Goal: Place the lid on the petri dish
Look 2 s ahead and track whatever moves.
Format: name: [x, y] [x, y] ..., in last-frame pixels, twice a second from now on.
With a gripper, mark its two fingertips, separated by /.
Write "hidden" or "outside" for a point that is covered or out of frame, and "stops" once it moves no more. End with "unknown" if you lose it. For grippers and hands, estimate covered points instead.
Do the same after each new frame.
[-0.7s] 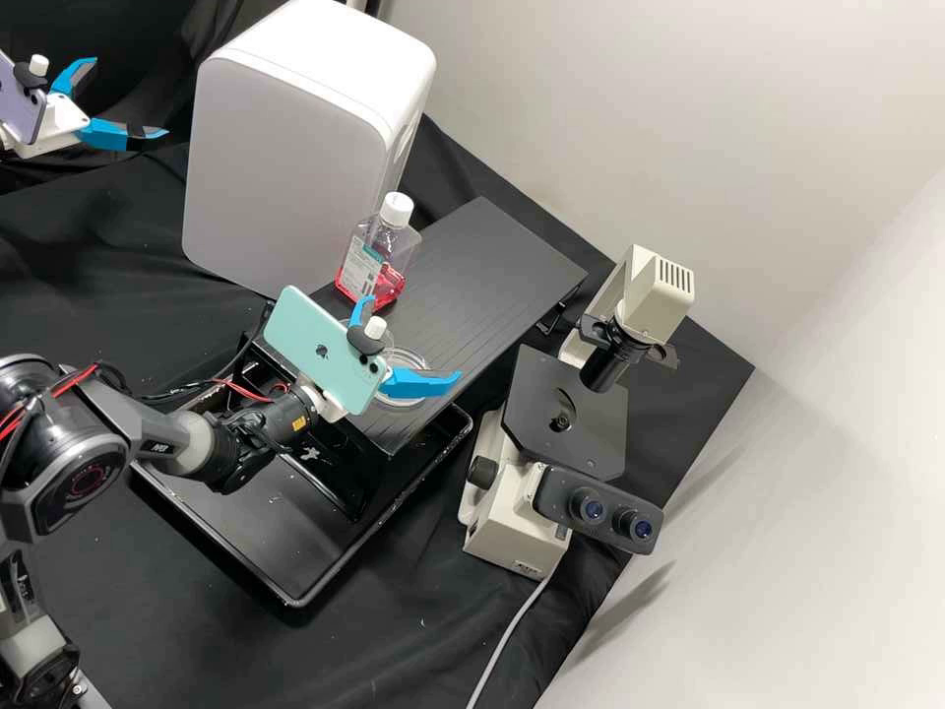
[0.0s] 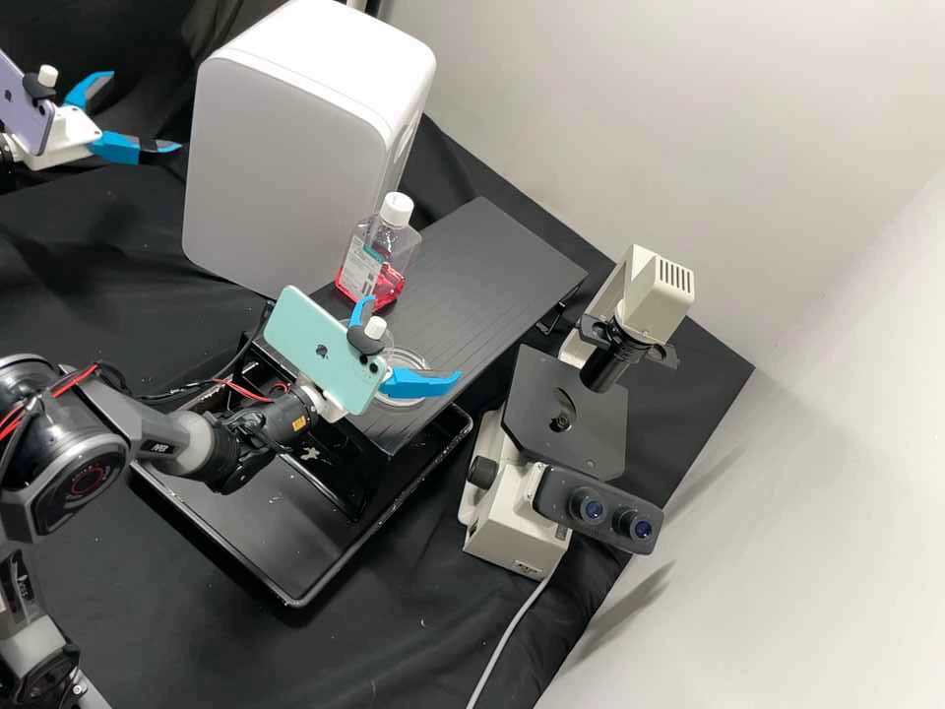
robot's left gripper: [173, 152]/[107, 84] [178, 226]/[146, 160] [172, 249]/[158, 180] [196, 249]/[179, 181] [195, 255]/[178, 187]

